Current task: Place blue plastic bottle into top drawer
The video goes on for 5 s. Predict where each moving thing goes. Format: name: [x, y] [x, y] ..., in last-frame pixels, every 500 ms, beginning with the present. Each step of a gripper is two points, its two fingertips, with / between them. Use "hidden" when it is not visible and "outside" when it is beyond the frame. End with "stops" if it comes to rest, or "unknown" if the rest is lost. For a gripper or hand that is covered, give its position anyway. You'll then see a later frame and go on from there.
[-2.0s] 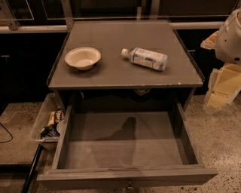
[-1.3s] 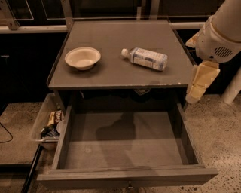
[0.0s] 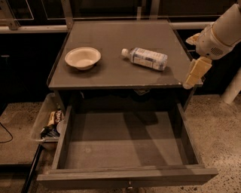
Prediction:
blue plastic bottle: [145, 59] [145, 59] [145, 59] [145, 59] [145, 59] [145, 59] [145, 59] [145, 59] [144, 58] [151, 62] [159, 67]
robot gripper: [186, 87]/[186, 41] [178, 80]/[180, 36] [168, 75]/[170, 37] [159, 72]/[161, 40] [154, 70]/[156, 45] [151, 67]/[153, 50] [150, 66]/[152, 52] [151, 65]/[152, 51] [151, 64]/[153, 51] [159, 68]/[159, 54] [167, 75]/[168, 59]

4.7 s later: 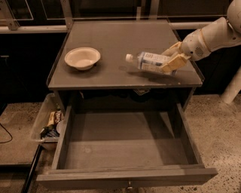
blue plastic bottle: [153, 63] [162, 69] [165, 81] [165, 96] [160, 109] [149, 121] [140, 129] [135, 133] [134, 134] [134, 135] [134, 137]
robot gripper: [161, 70]/[161, 55] [170, 77]/[172, 61] [173, 91]/[175, 73] [174, 108]/[175, 89] [168, 121]/[169, 102] [155, 132]/[157, 114] [146, 140]/[148, 121] [142, 144]/[143, 126] [140, 145]/[142, 127] [140, 145]/[141, 127] [140, 147]/[141, 129]

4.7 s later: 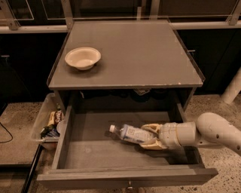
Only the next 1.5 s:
blue plastic bottle: [134, 135] [134, 139] stops
robot gripper: [140, 145]/[141, 127] [140, 148]/[140, 129] [147, 151]/[147, 115] [155, 153]/[154, 100]

